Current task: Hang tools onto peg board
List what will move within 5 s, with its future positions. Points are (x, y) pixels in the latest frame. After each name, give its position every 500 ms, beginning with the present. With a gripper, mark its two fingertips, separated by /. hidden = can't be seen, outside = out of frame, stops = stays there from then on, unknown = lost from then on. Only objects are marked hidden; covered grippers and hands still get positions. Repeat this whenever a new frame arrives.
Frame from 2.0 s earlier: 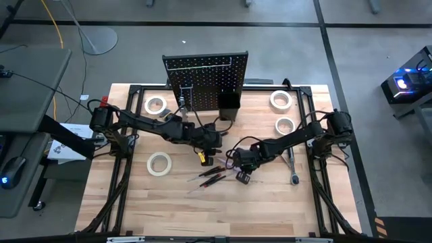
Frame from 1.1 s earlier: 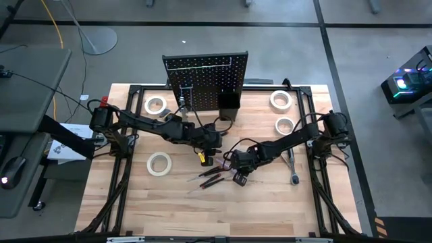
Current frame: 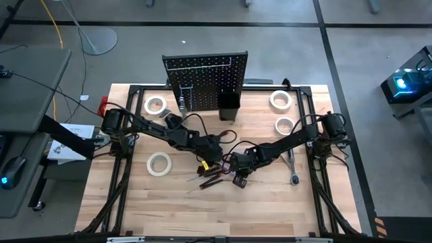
black and red screwdriver: (208, 175) (206, 169) (205, 167) (203, 172) (197, 177) (196, 178) (194, 179) (194, 180) (194, 180) hidden (205, 168)
black and red screwdriver: (204, 175) (207, 185) (207, 194) (200, 203) (194, 208) (189, 210) (184, 212) (181, 213) (183, 213) (202, 197) (206, 177)
black and red screwdriver: (205, 184) (205, 191) (204, 200) (198, 210) (191, 216) (186, 218) (180, 221) (177, 222) (180, 220) (201, 200) (205, 180)
black and orange screwdriver: (217, 182) (217, 195) (221, 209) (232, 219) stops
robot's left gripper: (221, 160)/(219, 165) (221, 158)/(219, 165) (218, 158)/(217, 163) (215, 157)/(215, 157) (215, 152)/(215, 152) (200, 170)/(200, 170) (163, 210)/(163, 210) (166, 225)/(166, 225) (178, 228)/(178, 228) (201, 204)/(201, 204) (204, 184)/(204, 184)
robot's right gripper: (240, 174)/(240, 174) (239, 176)/(239, 176) (241, 168)/(241, 168) (249, 186)/(249, 186) (253, 213)/(253, 213) (249, 207)/(249, 207) (252, 205)/(252, 205) (253, 207)/(253, 207) (255, 206)/(255, 206) (255, 206)/(255, 206) (261, 216)/(261, 216)

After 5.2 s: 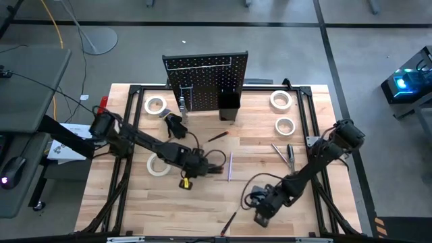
purple pen: (230, 167) (230, 167) (230, 167) (230, 167) (230, 166) (234, 166) (243, 168) (251, 171) hidden (250, 170) (250, 170)
black and red screwdriver: (205, 168) (199, 155) (197, 150) (197, 151) (198, 153) (199, 158) (199, 162) (198, 167) (196, 172) (193, 178) (192, 180)
black and red screwdriver: (206, 169) (203, 158) (201, 153) (202, 155) (203, 158) (203, 163) (204, 168) (205, 174) (204, 182) (201, 190) (196, 194)
black and red screwdriver: (205, 171) (203, 160) (201, 155) (202, 156) (203, 160) (204, 165) (205, 171) (204, 177) (202, 184) (198, 190) (192, 194)
robot's left gripper: (200, 175)/(200, 175) (203, 159)/(203, 159) (198, 148)/(198, 148) (198, 143)/(198, 143) (199, 144)/(199, 144) (202, 146)/(202, 146) (208, 144)/(208, 144) (210, 139)/(210, 139) (209, 141)/(209, 141) (194, 186)/(194, 186) (198, 193)/(198, 193)
robot's right gripper: (255, 211)/(255, 211) (228, 162)/(228, 162) (228, 154)/(235, 152) (228, 159)/(236, 158) (227, 163)/(235, 161) (234, 162)/(237, 160) (241, 166)/(242, 166) (245, 165)/(245, 165) (257, 180)/(257, 180) (259, 195)/(259, 195) (264, 181)/(264, 181)

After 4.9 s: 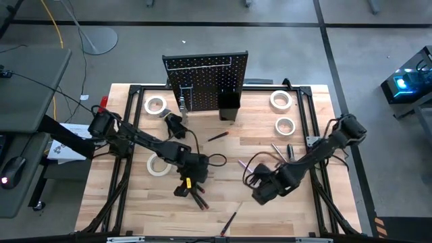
black and red screwdriver: (197, 194) (192, 197) (186, 200) (182, 202) (180, 202) (181, 202) (182, 201) stops
black and red screwdriver: (194, 194) (187, 197) (181, 200) (176, 200) stops
robot's left gripper: (195, 194)/(195, 194) (221, 172)/(221, 172) (236, 155)/(236, 155) (239, 154)/(239, 155) (243, 154)/(243, 154) (236, 159)/(235, 165) (234, 169)/(232, 174) (237, 169)/(235, 174) (233, 171)/(231, 176) (229, 177)/(229, 177) (228, 174)/(228, 174)
robot's right gripper: (264, 185)/(264, 185) (262, 184)/(262, 184) (259, 179)/(259, 179) (260, 180)/(260, 180) (259, 183)/(259, 183) (260, 182)/(260, 182) (260, 183)/(260, 183) (260, 183)/(260, 183) (260, 183)/(260, 183) (257, 181)/(257, 181) (254, 177)/(256, 174)

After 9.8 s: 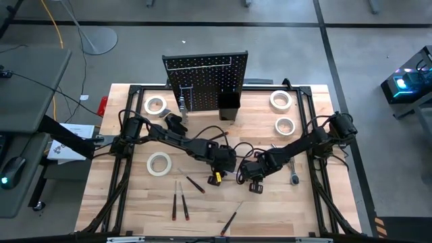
purple pen: (240, 174) (240, 174) (240, 174) (240, 174) (238, 173) (233, 162) (226, 146) (227, 134) (227, 123) (233, 114) (239, 103)
robot's left gripper: (228, 169)/(226, 174) (232, 171)/(230, 177) (231, 169)/(230, 174) (231, 172)/(230, 174) (226, 172)/(226, 172) (220, 169)/(220, 169) (217, 147)/(217, 147) (222, 133)/(222, 134) (223, 132)/(223, 132) (218, 132)/(219, 136) (205, 144)/(206, 149)
robot's right gripper: (252, 177)/(252, 177) (252, 177)/(252, 177) (251, 177)/(251, 177) (251, 177)/(251, 177) (248, 177)/(248, 177) (251, 170)/(251, 170) (244, 162)/(249, 159) (226, 126)/(231, 124) (225, 117)/(229, 115) (234, 111)/(234, 111) (242, 94)/(243, 94)

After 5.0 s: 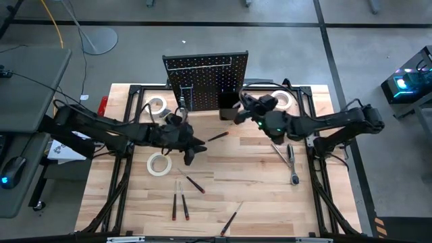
purple pen: (239, 103) hidden hidden hidden (227, 103) stops
black and red screwdriver: (184, 201) (184, 201) (184, 201) (184, 201) (184, 201) (184, 201) (185, 201) (190, 198) (193, 195) (197, 192) (198, 190)
black and red screwdriver: (175, 200) (175, 200) (175, 200) hidden hidden hidden hidden (171, 197) (175, 192) (179, 189) (181, 187)
robot's left gripper: (205, 144)/(206, 149) (196, 146)/(196, 150) (177, 166)/(175, 173) (169, 199)/(160, 204) (179, 208)/(171, 213) (175, 207)/(168, 209) (177, 207)/(177, 208) (165, 200)/(165, 200) (171, 194)/(167, 198) (178, 183)/(174, 191) (187, 185)/(185, 194)
robot's right gripper: (242, 94)/(243, 94) (230, 93)/(234, 92) (223, 101)/(233, 95) (231, 128)/(238, 120) (234, 146)/(240, 136) (234, 144)/(241, 137) (234, 146)/(241, 139) stops

